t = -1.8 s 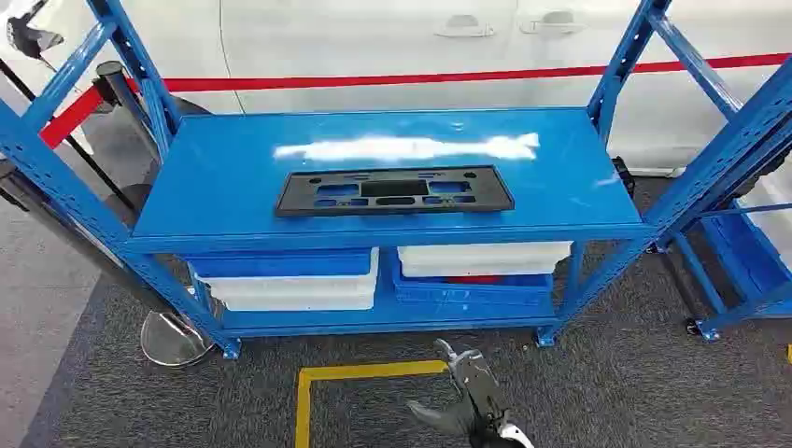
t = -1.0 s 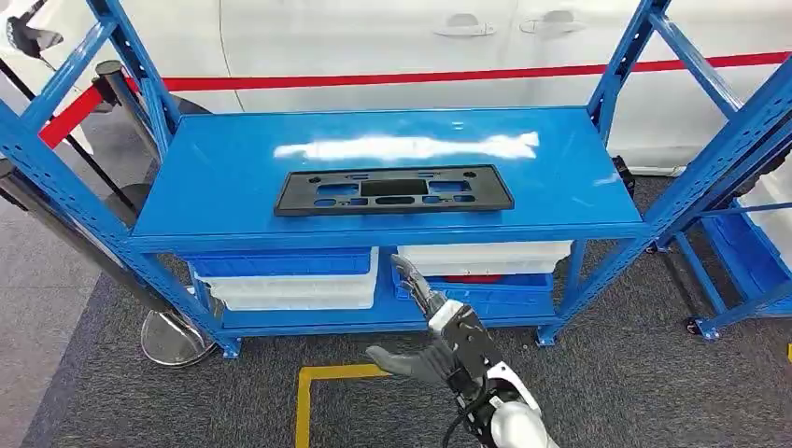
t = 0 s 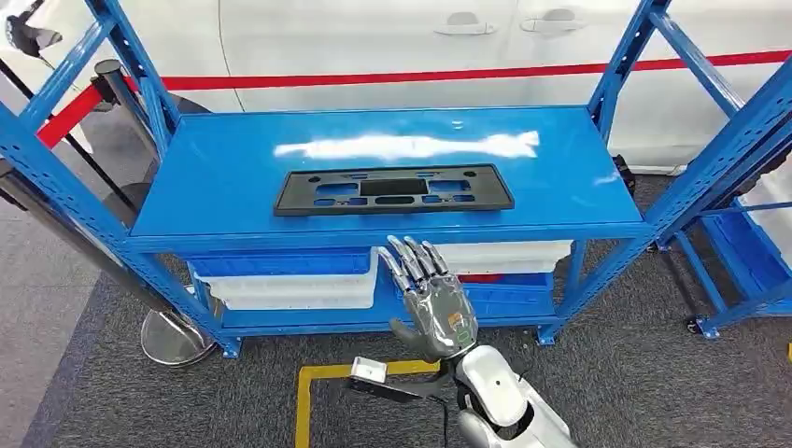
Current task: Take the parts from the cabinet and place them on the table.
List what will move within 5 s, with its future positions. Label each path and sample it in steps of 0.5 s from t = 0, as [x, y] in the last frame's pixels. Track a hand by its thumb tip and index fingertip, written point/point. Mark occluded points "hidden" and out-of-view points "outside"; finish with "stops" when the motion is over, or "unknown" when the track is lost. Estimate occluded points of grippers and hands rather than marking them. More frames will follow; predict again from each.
black license plate holder: [395, 189] [396, 189] [397, 188] [389, 204] [366, 269] [369, 311] [356, 314] [348, 298] [349, 281] [350, 263] [341, 225]
right robot hand: [392, 323]/[379, 249] [392, 336]/[379, 260] [391, 349]/[380, 272] [395, 354]/[382, 277] [395, 354]/[382, 277] [391, 356]/[386, 274] [386, 361]/[377, 275] [374, 316]/[369, 260] [368, 303]/[369, 256] [362, 290]/[369, 252] [369, 256]/[379, 226]

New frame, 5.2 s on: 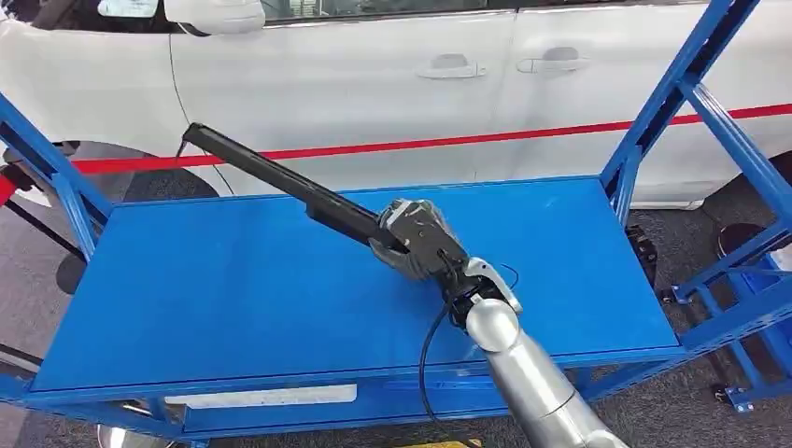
black license plate holder: [337, 208] [374, 160] [411, 141] [426, 139] [436, 139] [448, 139] [462, 142] [471, 159] [476, 186] [480, 205] [502, 215]
right robot hand: [372, 240]/[385, 213] [415, 203]/[429, 183] [448, 198]/[460, 180] [460, 202]/[471, 183] [467, 206]/[477, 186] [475, 211]/[487, 190] [484, 214]/[500, 196] [489, 224]/[506, 205] [492, 240]/[508, 216] [496, 250]/[512, 226] [516, 255]/[535, 231]

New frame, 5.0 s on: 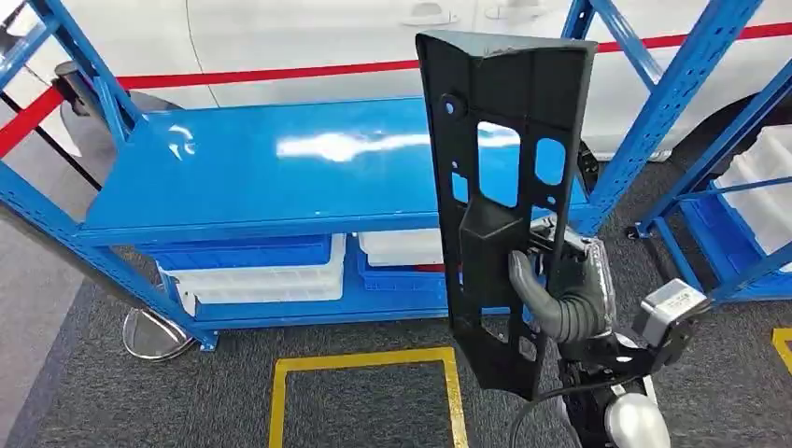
black license plate holder: [502, 215] [515, 235] [530, 264] [545, 261] [548, 270] [553, 278] [558, 268] [559, 265] [555, 273] [551, 281] [542, 289]
right robot hand: [516, 255]/[535, 231] [523, 274]/[542, 251] [536, 297]/[556, 271] [554, 295]/[574, 269] [558, 305]/[577, 280] [560, 311]/[580, 287] [564, 302]/[585, 277] [565, 300]/[586, 274] [561, 307]/[581, 282] [557, 314]/[576, 290] [552, 320]/[570, 297]

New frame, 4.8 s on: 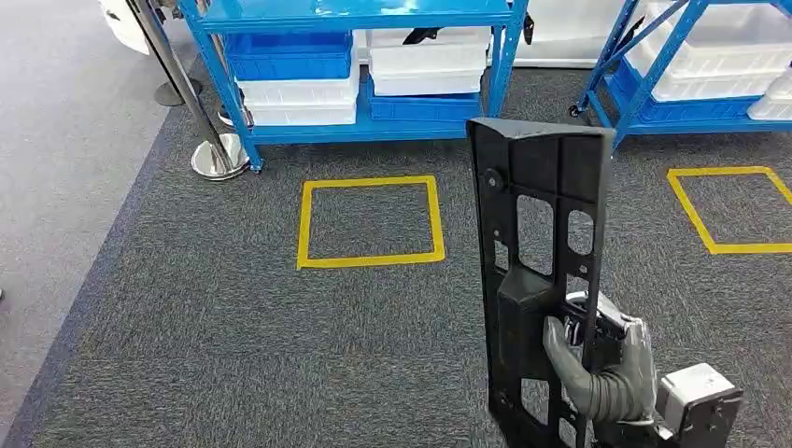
black license plate holder: [540, 291] [544, 287] [567, 282] [581, 278] [595, 275] [632, 259] [668, 244] [708, 244] [749, 244] [765, 226] [781, 208]
right robot hand: [551, 321]/[568, 297] [553, 319]/[572, 296] [574, 312]/[594, 292] [590, 309]/[609, 290] [606, 307]/[625, 288] [642, 286]/[663, 269] [678, 265]/[700, 249] [725, 267]/[746, 251] [772, 269]/[790, 254] outside outside

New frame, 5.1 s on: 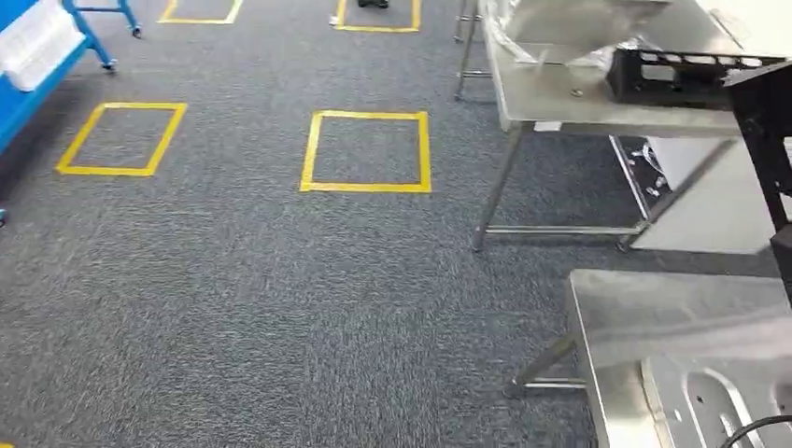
black license plate holder: [785, 204] [772, 209] [748, 222] [705, 223] [648, 252] [606, 275] [600, 287] [588, 309] [625, 285] [682, 214] [662, 198]
right robot hand: outside outside [767, 270]/[787, 241] [722, 257]/[742, 229] [666, 281]/[679, 253] [626, 301]/[634, 271] [619, 314]/[622, 283] [609, 332]/[618, 304] [646, 319]/[657, 295] [706, 246]/[724, 216] [674, 220]/[684, 184]

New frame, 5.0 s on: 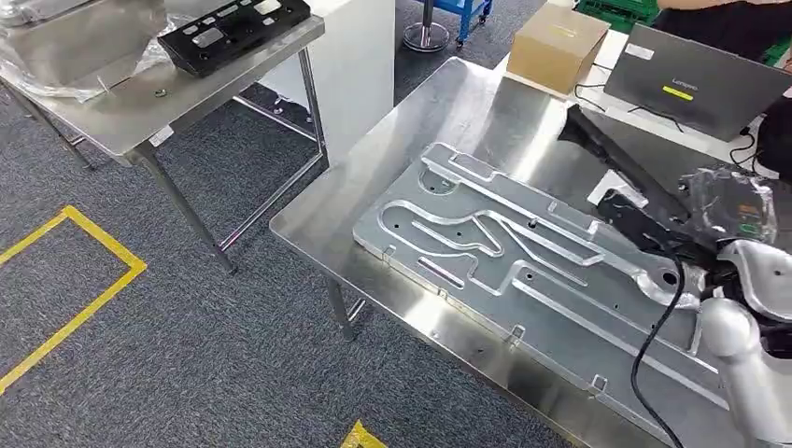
black license plate holder: [662, 198] [575, 249] [553, 262] [538, 260] [522, 257] [511, 256] [511, 252] [507, 249] [488, 233] [468, 217] [456, 190]
right robot hand: [674, 220]/[684, 184] [557, 260]/[554, 223] [526, 264]/[522, 230] [543, 241]/[563, 190] [560, 218]/[604, 151] [595, 192]/[667, 114] [649, 198]/[696, 123] [657, 254]/[695, 166] [638, 296]/[672, 210] [619, 338]/[649, 255] [608, 362]/[633, 280]

